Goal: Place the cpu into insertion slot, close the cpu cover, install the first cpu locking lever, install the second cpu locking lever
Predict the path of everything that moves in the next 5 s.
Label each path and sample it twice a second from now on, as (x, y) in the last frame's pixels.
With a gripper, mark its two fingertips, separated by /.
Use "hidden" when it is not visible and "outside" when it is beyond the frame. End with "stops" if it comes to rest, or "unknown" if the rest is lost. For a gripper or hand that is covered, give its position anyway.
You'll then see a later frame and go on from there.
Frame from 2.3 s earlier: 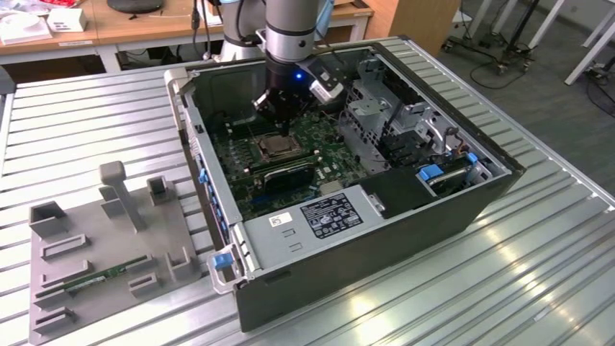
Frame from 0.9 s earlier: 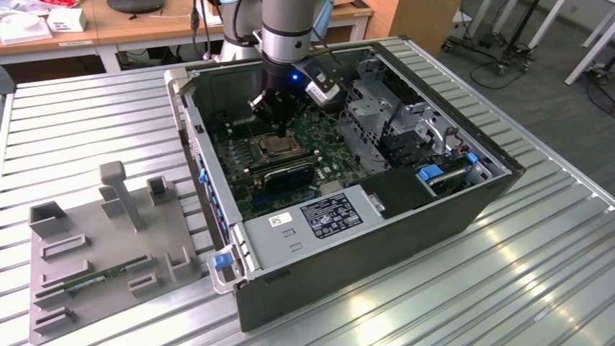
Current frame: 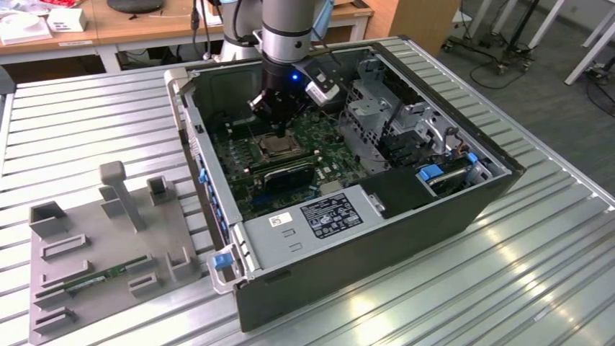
gripper: (280, 136)/(279, 136) (279, 136)/(279, 136) (278, 136)/(278, 136) (278, 136)/(278, 136) (277, 136)/(276, 137) (274, 137)/(274, 137) (271, 138)/(271, 138) stops

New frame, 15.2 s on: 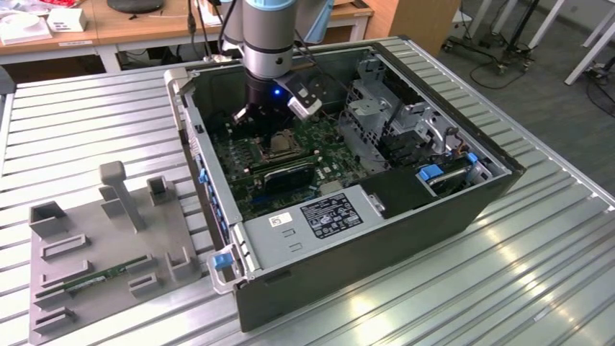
gripper: (266, 147)/(266, 147) (266, 146)/(266, 146) (266, 144)/(266, 144) (266, 143)/(266, 143) (266, 142)/(266, 143) (269, 142)/(269, 142) (275, 140)/(274, 140) (280, 139)/(279, 139) stops

